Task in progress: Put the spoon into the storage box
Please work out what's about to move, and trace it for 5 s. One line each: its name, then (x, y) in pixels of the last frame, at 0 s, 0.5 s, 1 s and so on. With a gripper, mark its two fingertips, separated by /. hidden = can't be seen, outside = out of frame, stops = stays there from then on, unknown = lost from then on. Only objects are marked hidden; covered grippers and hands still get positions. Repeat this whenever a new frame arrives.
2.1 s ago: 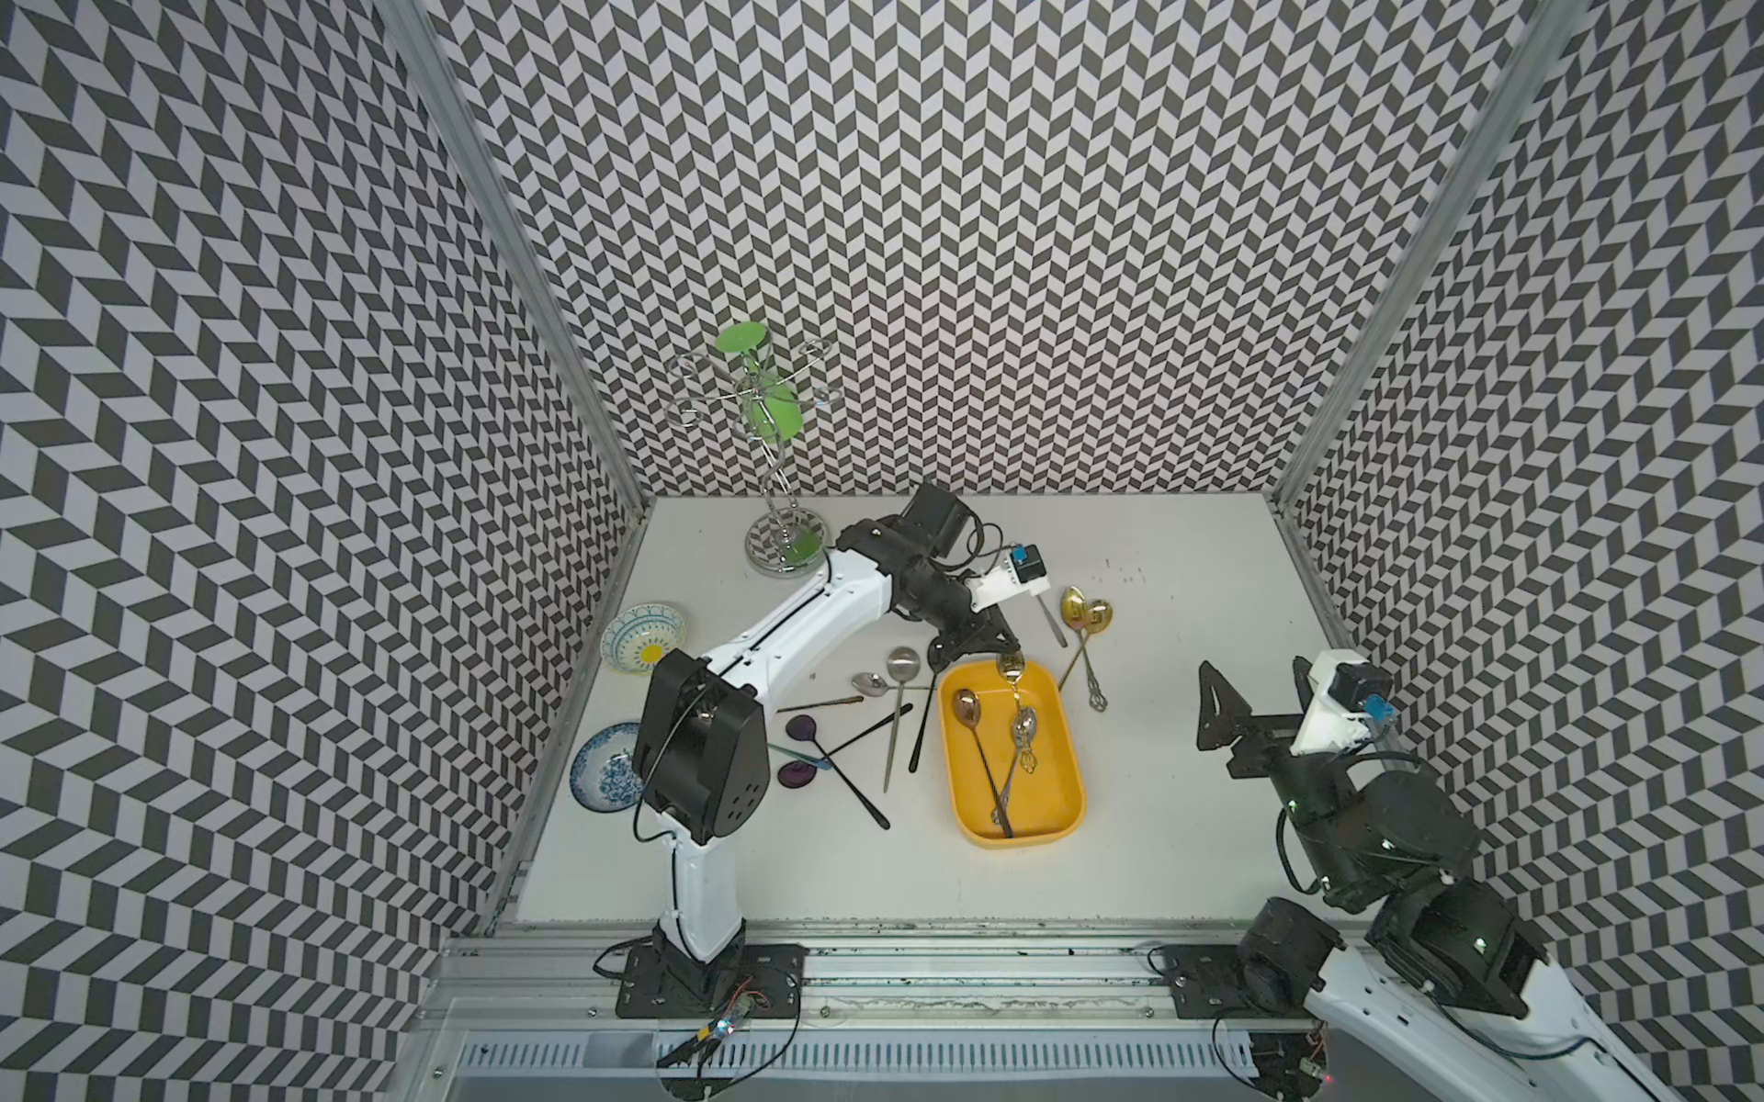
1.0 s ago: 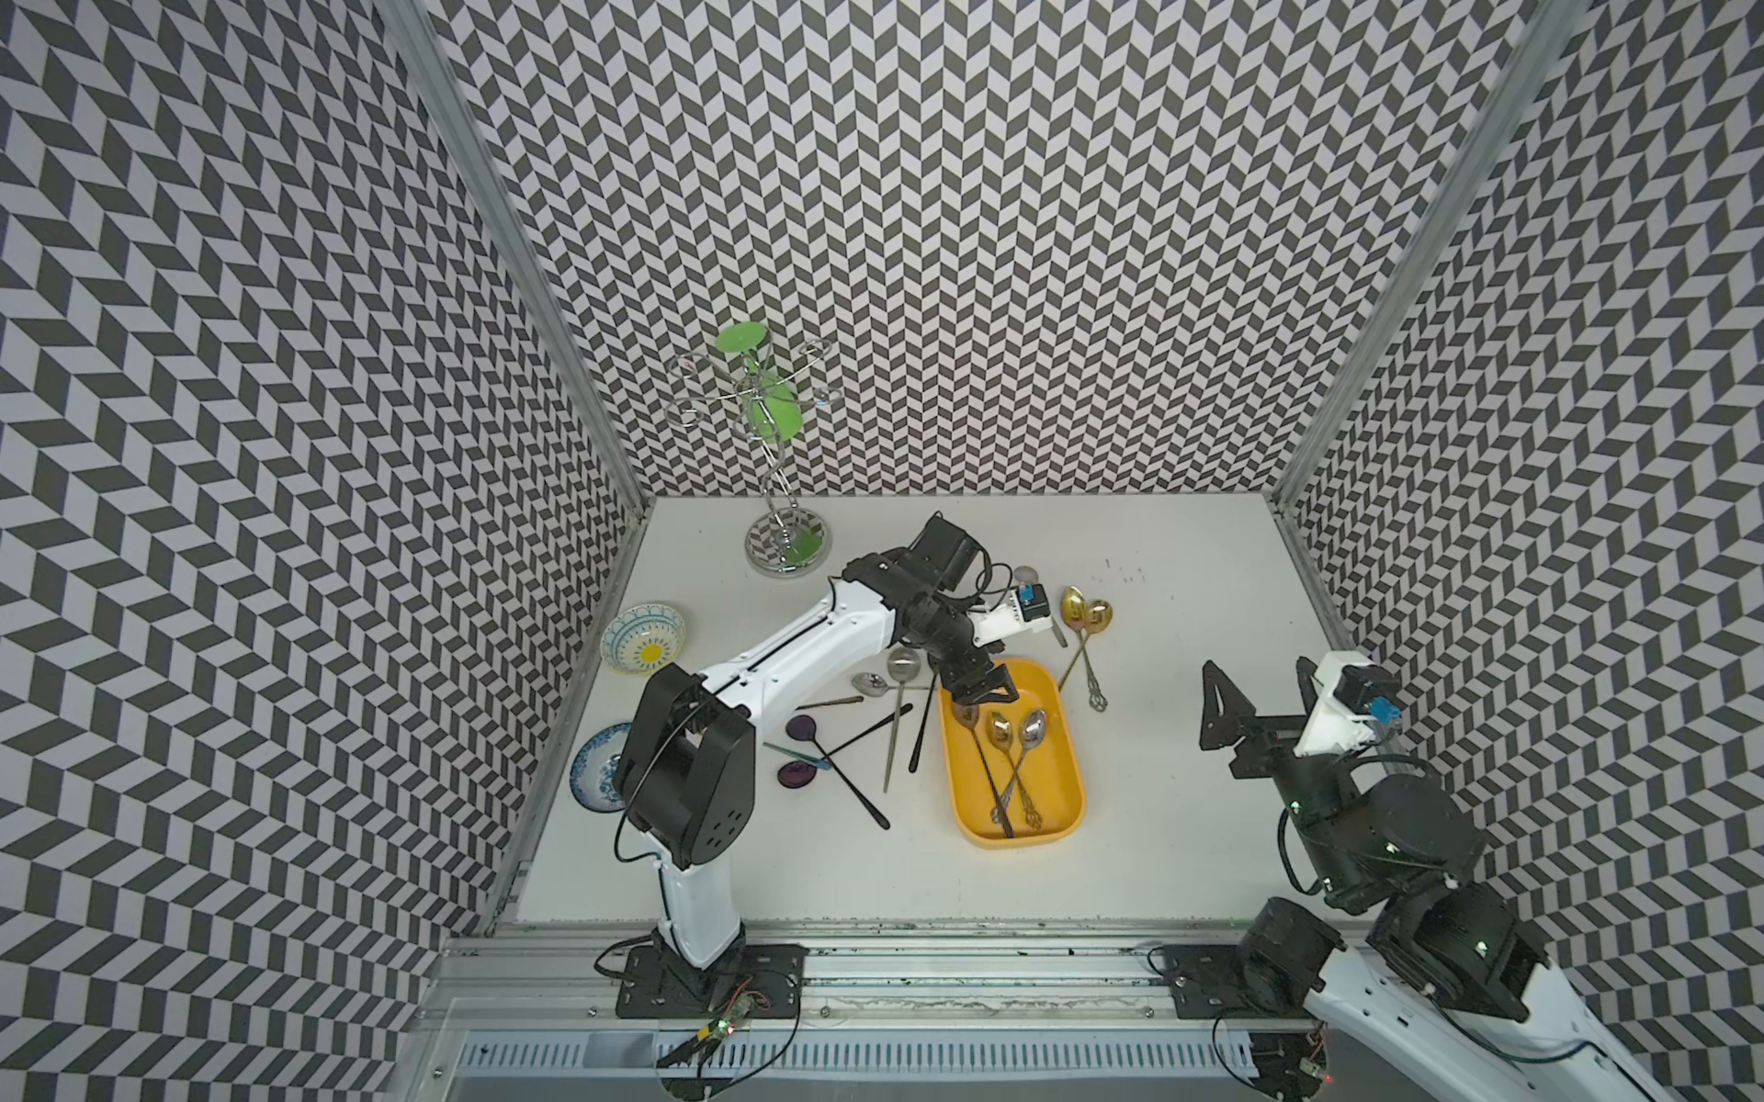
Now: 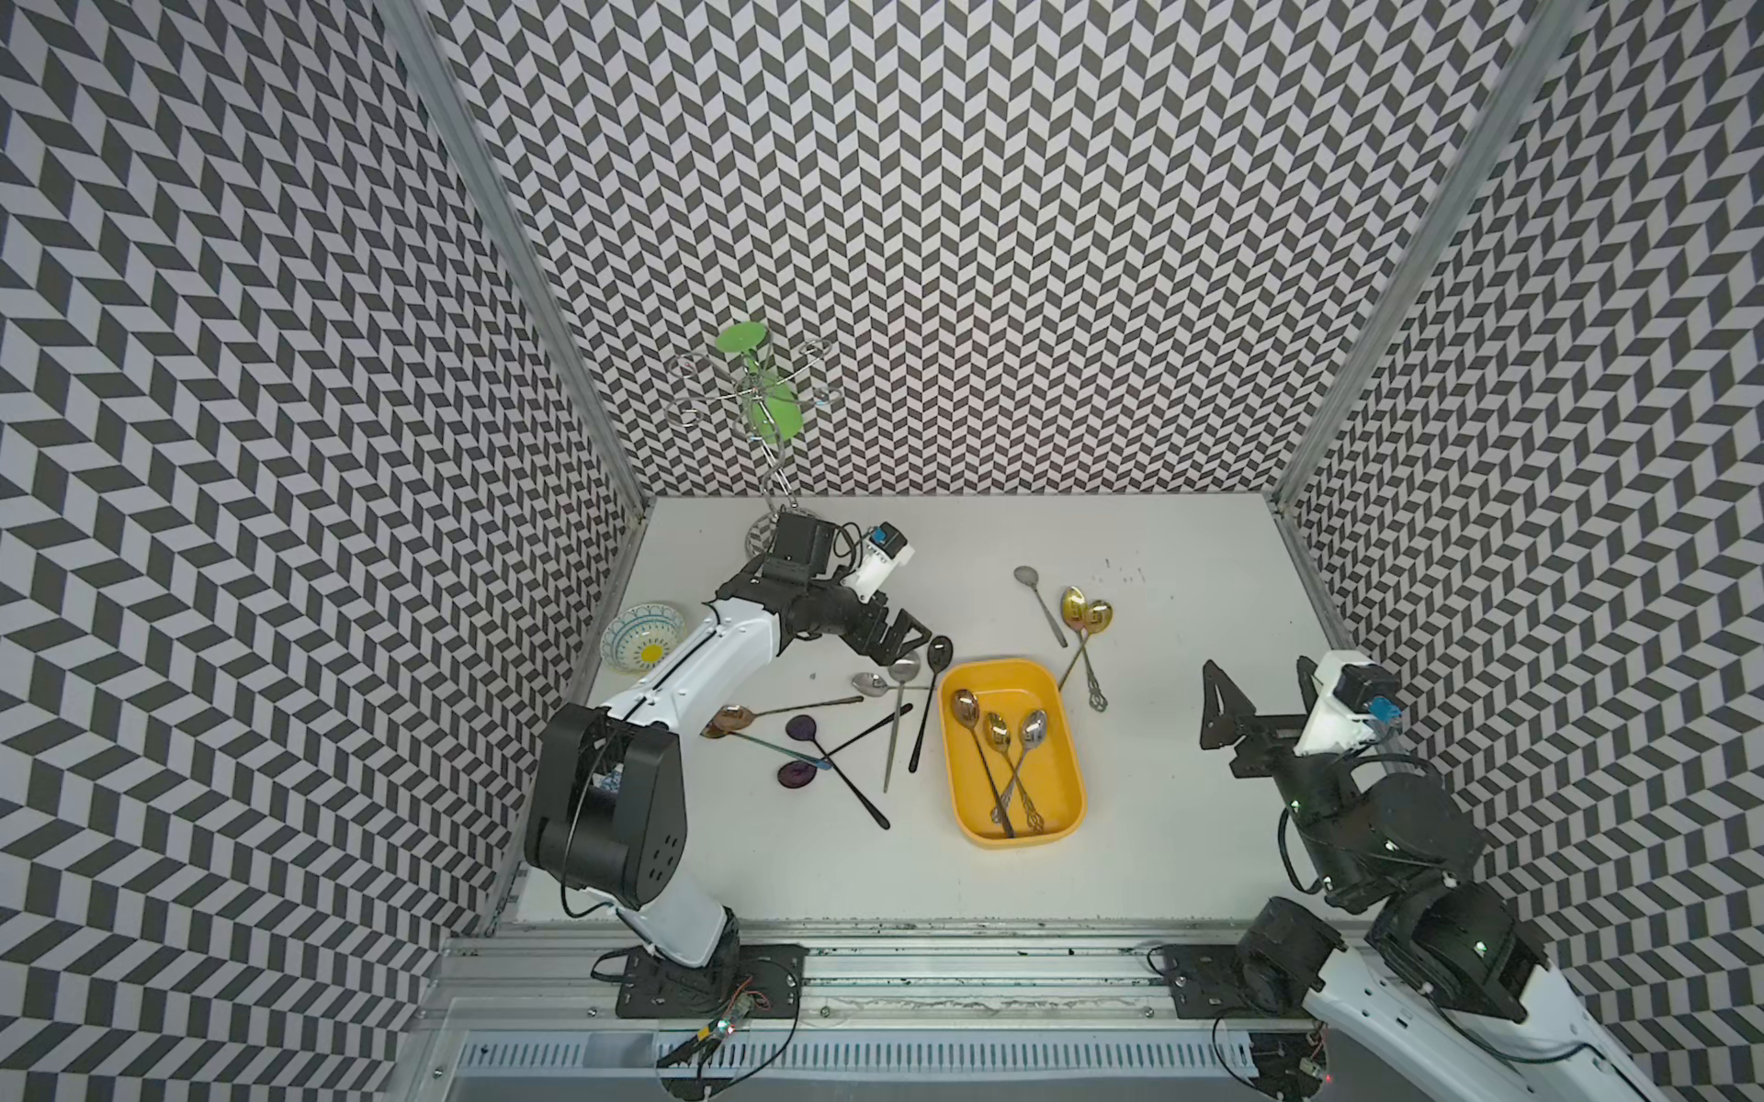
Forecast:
round-bowled silver spoon: (896, 711) (896, 711) (896, 711) (896, 711) (896, 711) (899, 711) (909, 707) (908, 690) (917, 687) (938, 706) (961, 721)
robot's left gripper: (887, 601)/(929, 636) (872, 612)/(917, 642) (879, 631)/(918, 652) (881, 644)/(914, 656) (897, 649)/(916, 655) (900, 656)/(912, 659) (898, 656)/(900, 657) (898, 635)/(900, 636) (902, 620)/(904, 621) (918, 646)/(919, 646) (941, 657)/(943, 657)
robot's right gripper: (1205, 664)/(1293, 661) (1110, 701)/(1181, 666) (1122, 712)/(1192, 671) (1121, 712)/(1190, 671) (1125, 710)/(1195, 670) (1131, 709)/(1201, 670) stops

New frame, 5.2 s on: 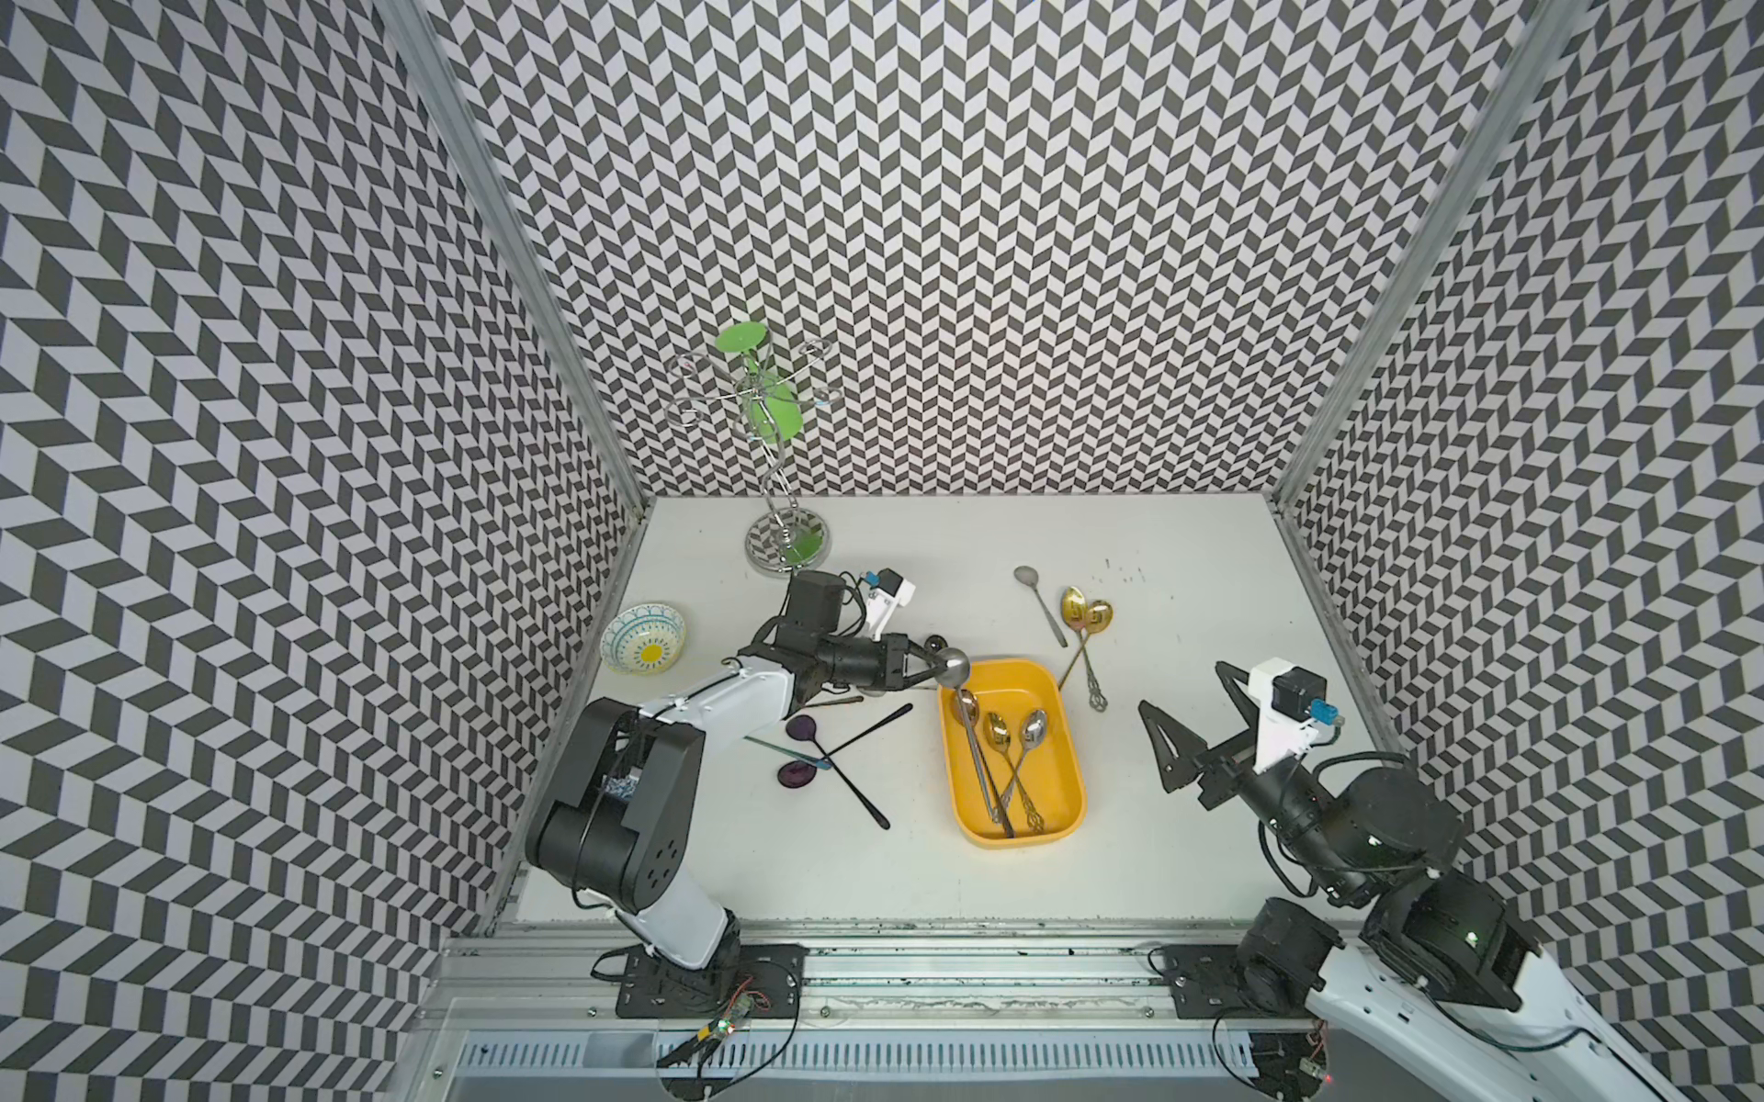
robot's left gripper: (946, 666)/(947, 666) (952, 679)/(957, 678) (944, 672)/(963, 671) (919, 628)/(948, 629) (914, 634)/(946, 636) (922, 646)/(949, 647) (931, 649)/(949, 649) (920, 647)/(931, 646) (919, 647)/(930, 646) (927, 646)/(935, 645) (933, 649)/(933, 649)
robot's right gripper: (1141, 703)/(1214, 668) (1141, 703)/(1213, 668) (1139, 704)/(1212, 670) (1141, 702)/(1214, 668) (1142, 702)/(1215, 668) (1144, 703)/(1216, 668) (1143, 703)/(1215, 668) (1121, 697)/(1195, 659) (1093, 721)/(1155, 656) (1093, 740)/(1149, 671) (1099, 741)/(1156, 671)

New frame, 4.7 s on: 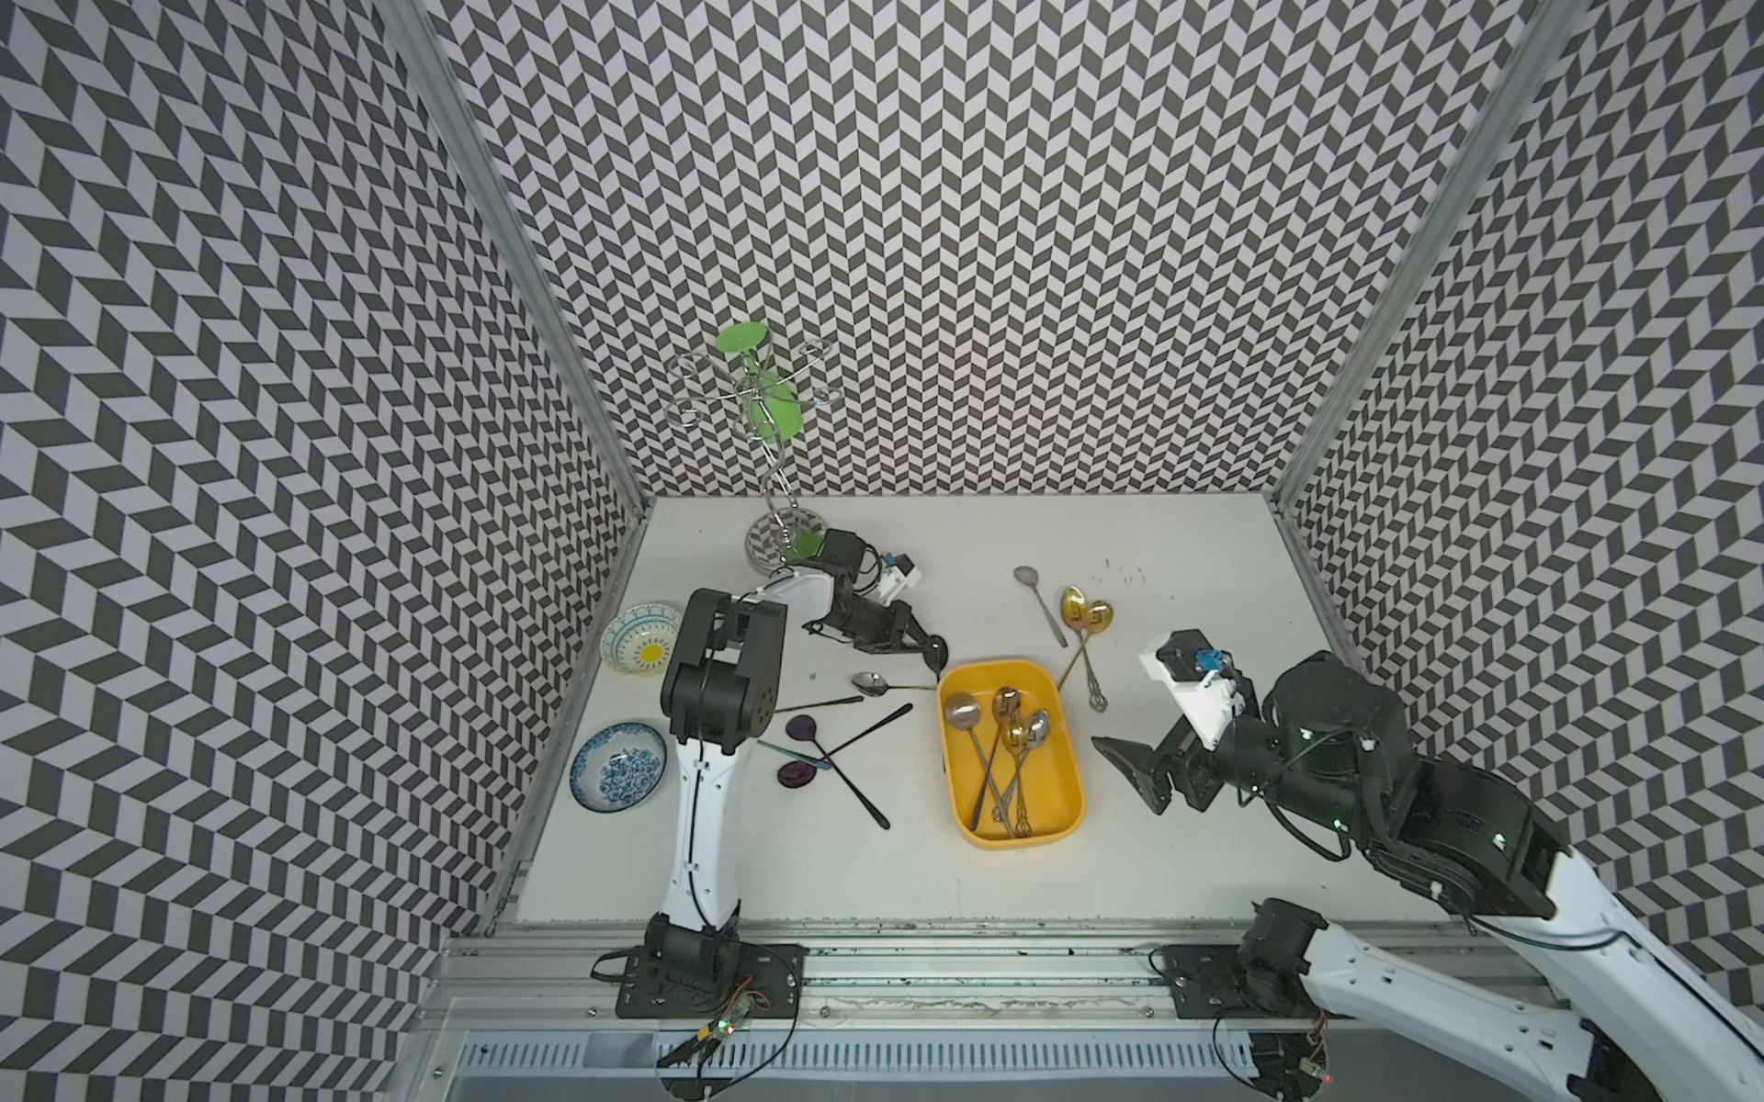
black spoon: (940, 700) (930, 686) (917, 664) (937, 686) (981, 722) (981, 743) stops
robot's left gripper: (930, 648)/(934, 647) (927, 645)/(928, 645) (893, 596)/(894, 596) (919, 626)/(919, 626) (968, 659)/(969, 659) (983, 678)/(984, 678) (968, 660)/(987, 661) (930, 615)/(965, 629) (879, 611)/(922, 644) (856, 626)/(897, 674) (848, 651)/(885, 704)
robot's right gripper: (1096, 740)/(1152, 671) (1101, 741)/(1158, 671) (1103, 741)/(1160, 670) (1103, 740)/(1161, 670) (1103, 740)/(1161, 670) (1103, 739)/(1162, 669) (1102, 737)/(1160, 669) (1075, 715)/(1143, 664) (1070, 665)/(1144, 644) (1068, 638)/(1142, 642) (1065, 638)/(1132, 664)

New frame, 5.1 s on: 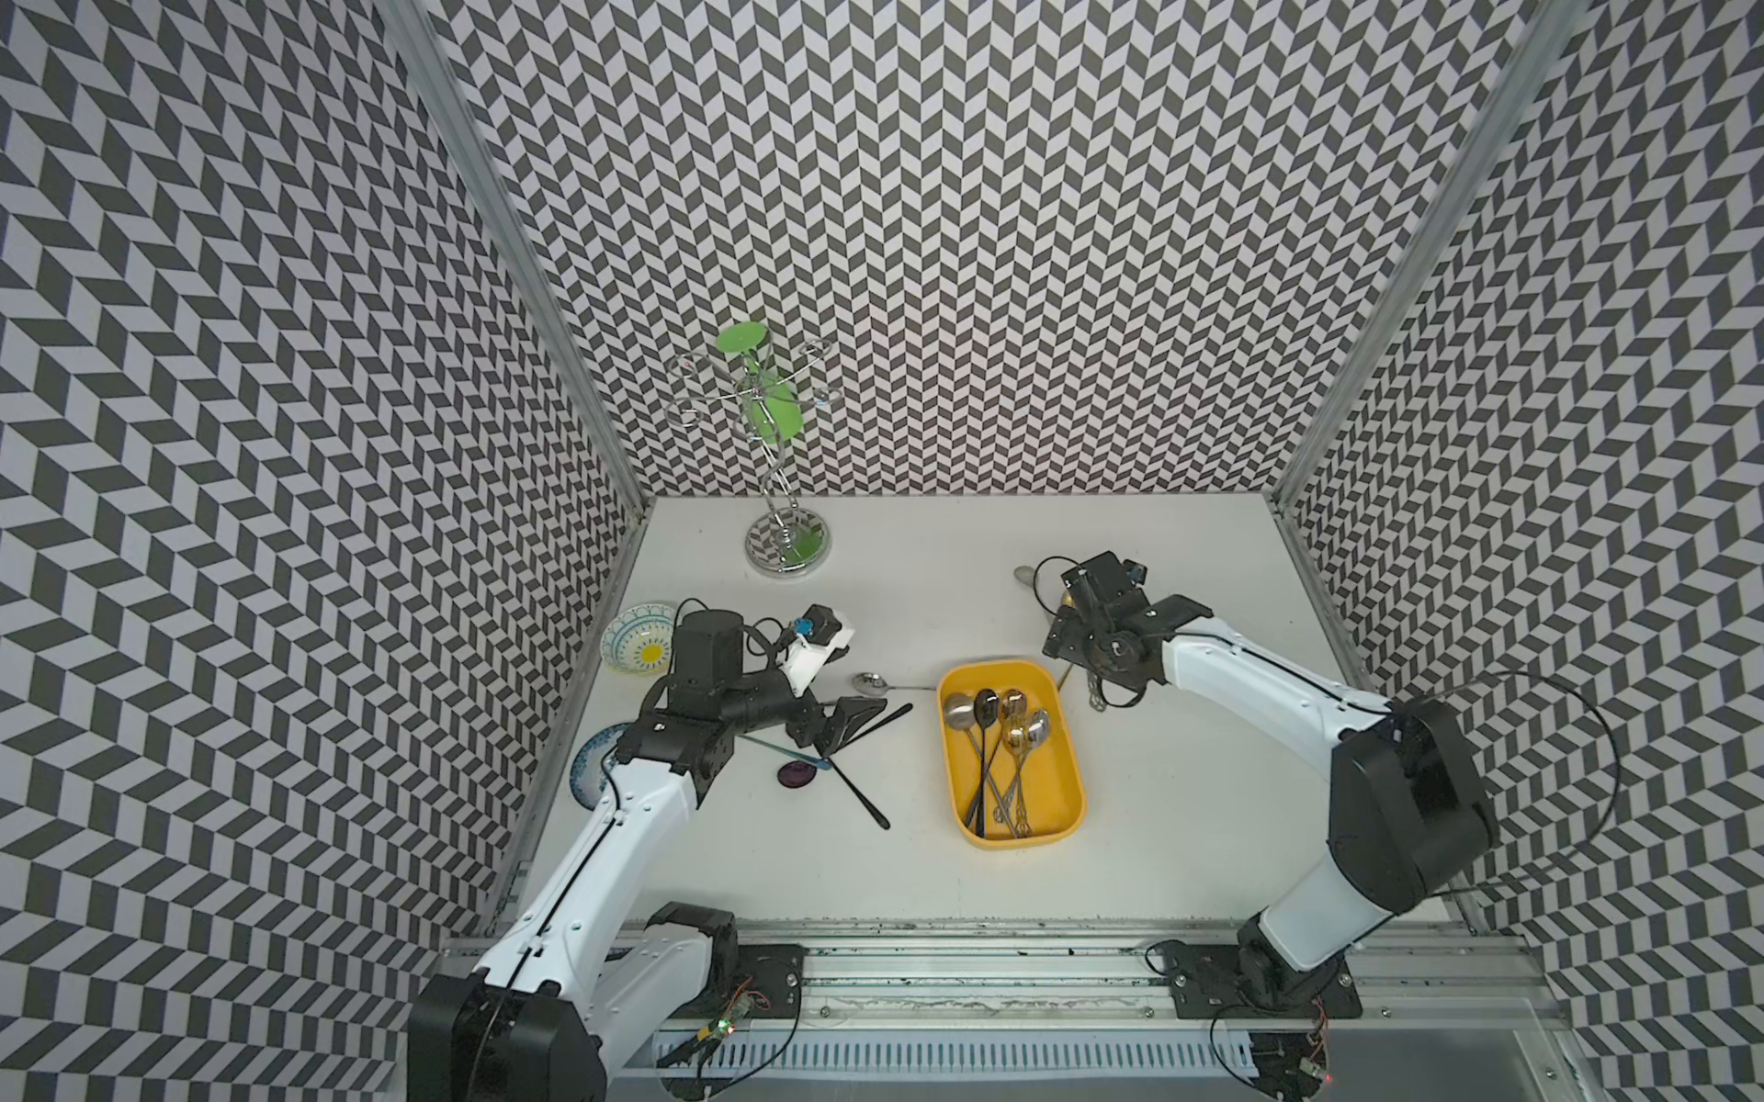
slim gold spoon: (1086, 636) (1086, 636) (1086, 636) (1086, 637) (1083, 641) (1086, 632) (1080, 648) (1041, 701) (1032, 734) (1030, 745) (1028, 755)
robot's left gripper: (846, 649)/(883, 702) (839, 645)/(878, 698) (835, 643)/(875, 695) (834, 641)/(875, 693) (832, 641)/(873, 692) (830, 640)/(872, 691) (824, 638)/(868, 686) (822, 638)/(867, 681) stops
robot's right gripper: (1059, 635)/(1119, 661) (1054, 634)/(1088, 654) (1056, 649)/(1079, 664) (1067, 654)/(1075, 659) (1083, 648)/(1085, 649) (1101, 633)/(1104, 634) (1085, 653)/(1088, 654) (1047, 716)/(1050, 716) (1036, 734)/(1039, 735) (1032, 718)/(1054, 719) (1066, 683)/(1111, 680)

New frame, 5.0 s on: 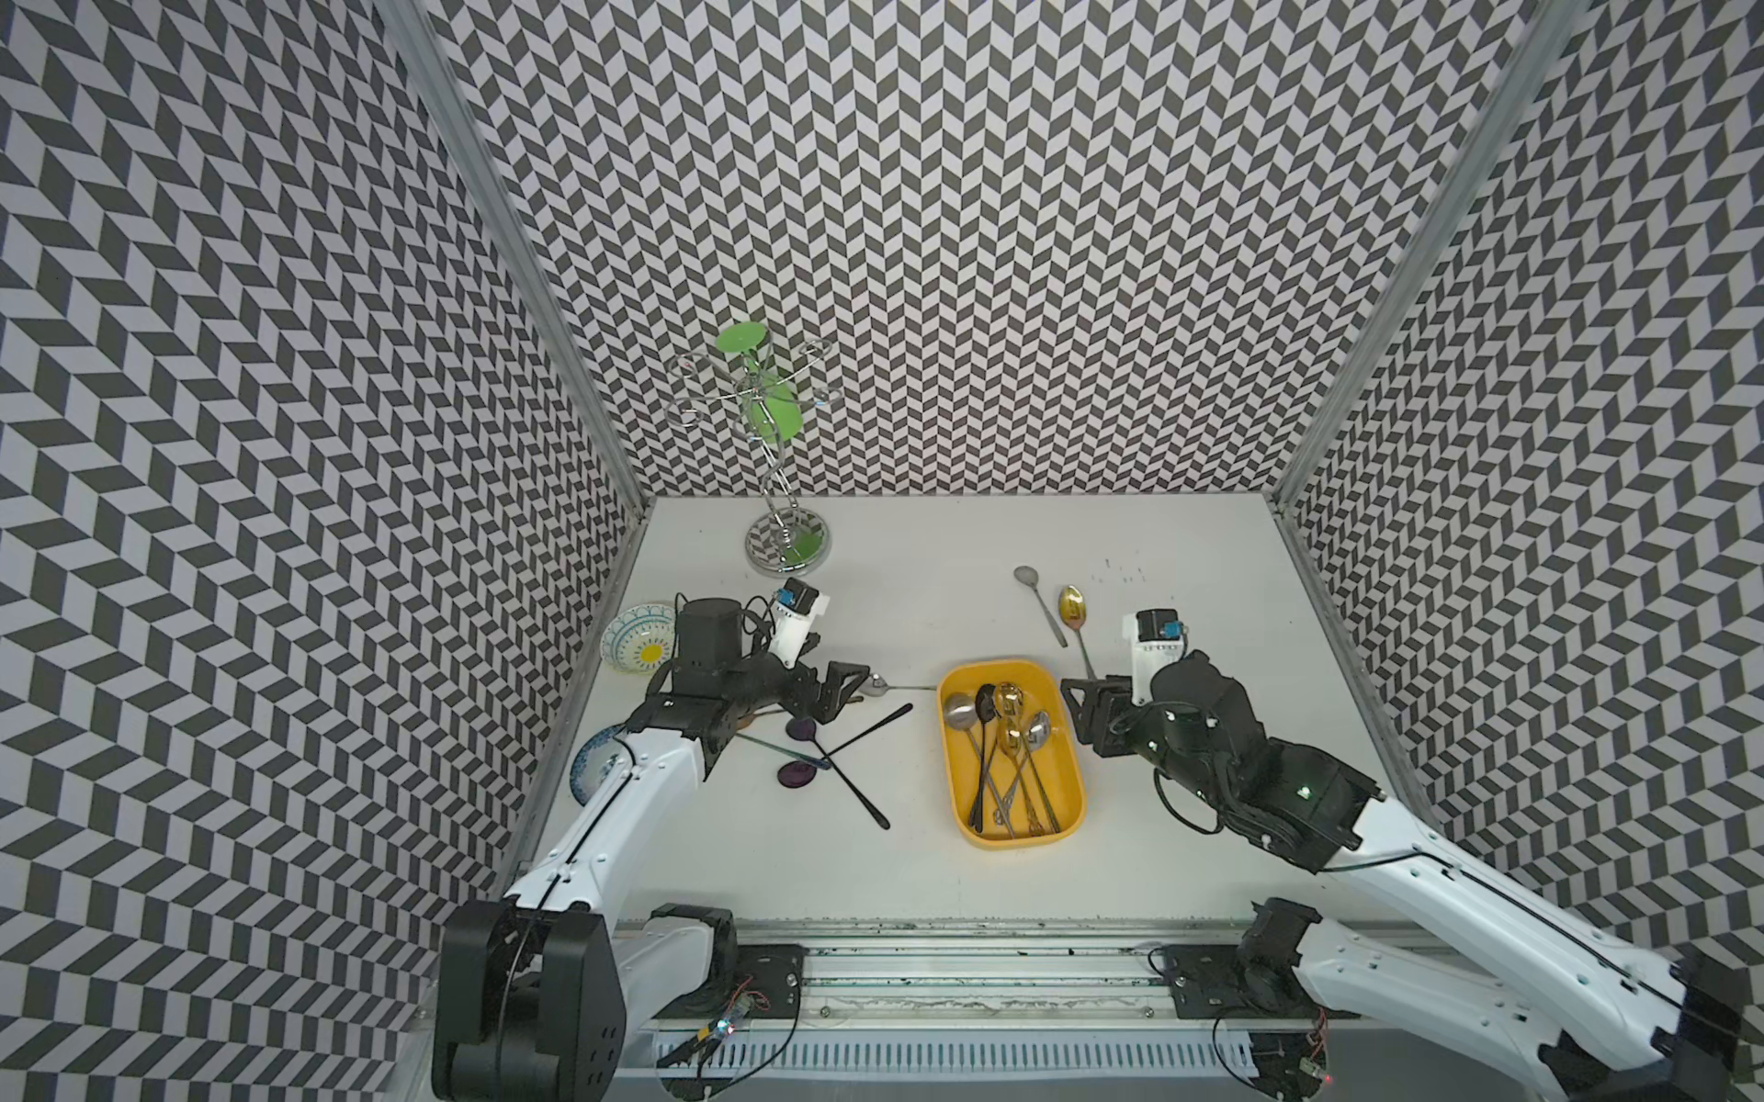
small silver spoon: (899, 686) (899, 686) (899, 686) (899, 686) (899, 686) (901, 682) (889, 651) (884, 609) (923, 615) (974, 669) (1001, 741)
robot's left gripper: (818, 639)/(866, 670) (821, 645)/(869, 669) (830, 657)/(874, 673) (840, 668)/(872, 674) (852, 678)/(869, 679) (862, 680)/(863, 680) (839, 649)/(840, 649) (828, 606)/(829, 606) (865, 573)/(866, 574) (950, 634)/(950, 635) (992, 695)/(991, 698)
robot's right gripper: (1063, 684)/(1106, 681) (1118, 667)/(1182, 660) (1158, 675)/(1238, 668) (1164, 674)/(1243, 669) stops

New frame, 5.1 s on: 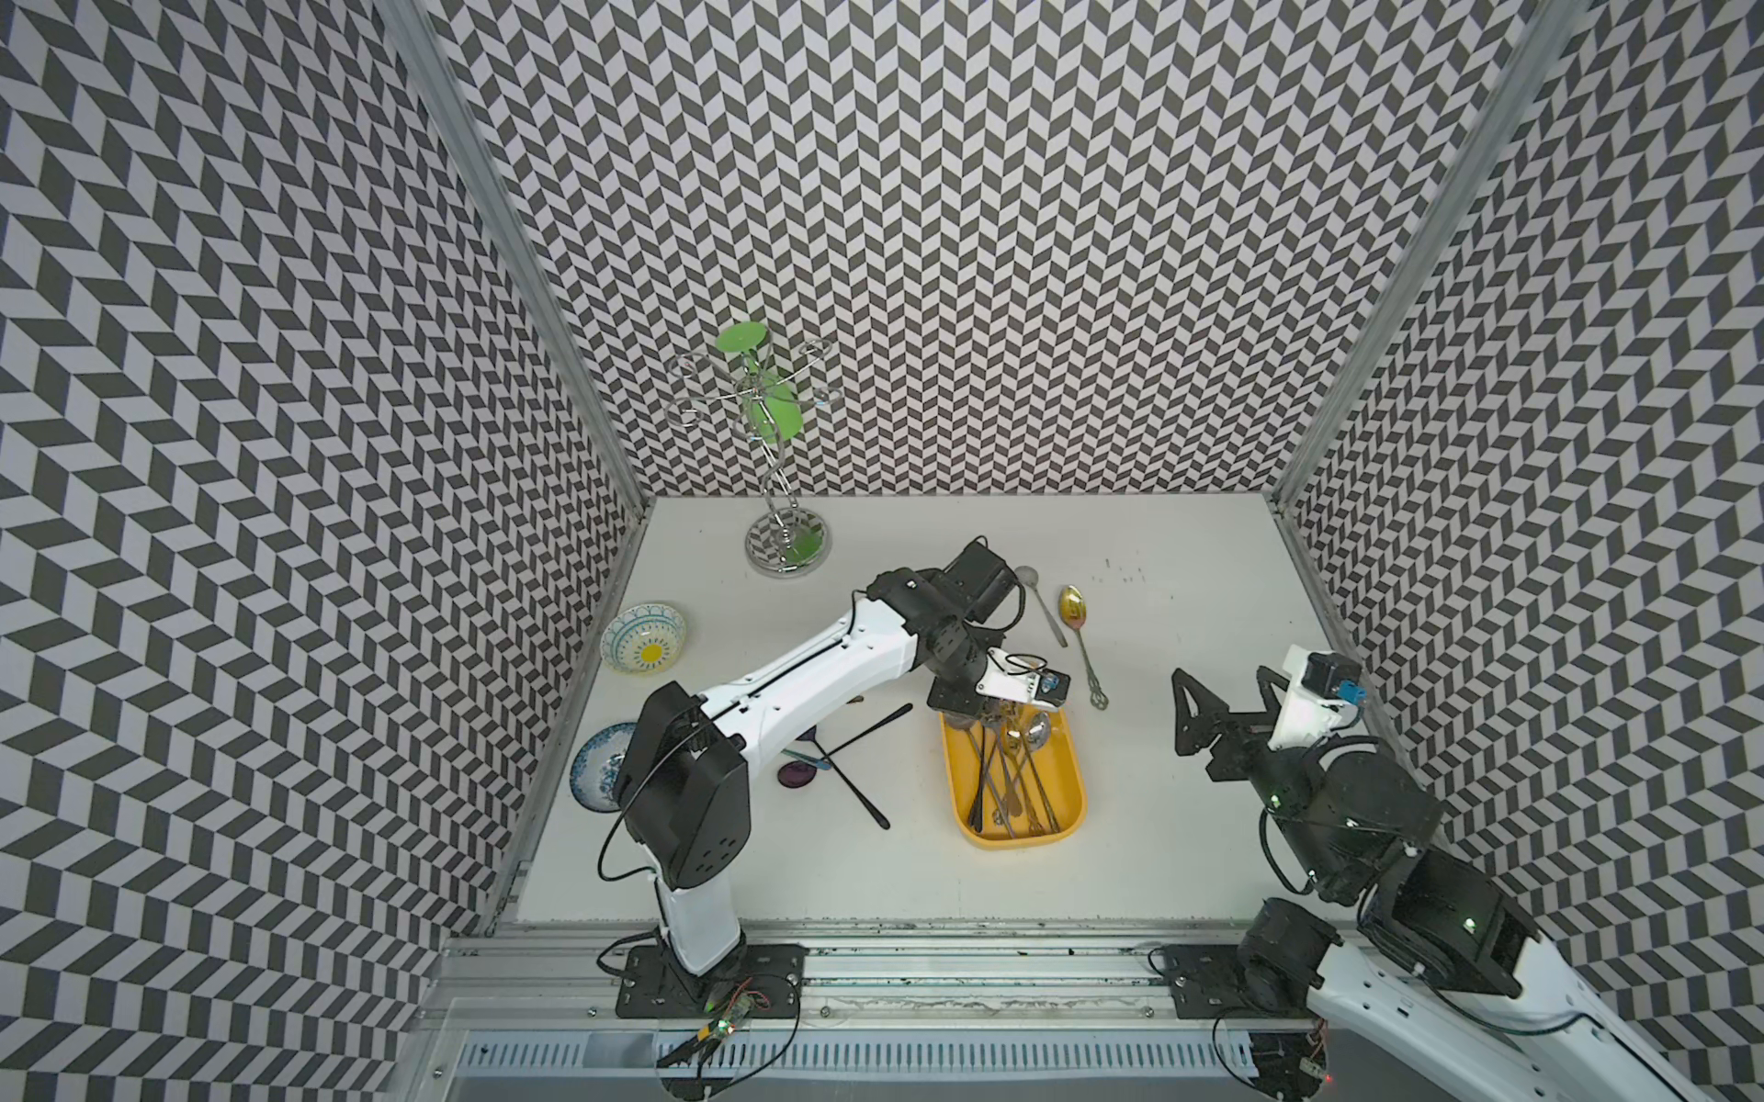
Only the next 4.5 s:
robot's left gripper: (997, 691)/(992, 706) (992, 654)/(981, 700) (945, 635)/(937, 706) (856, 628)/(859, 692) (805, 635)/(807, 691) (776, 669)/(777, 710) (765, 693)/(766, 729) (766, 708)/(767, 734) (768, 708)/(768, 716) (770, 694)/(770, 696)

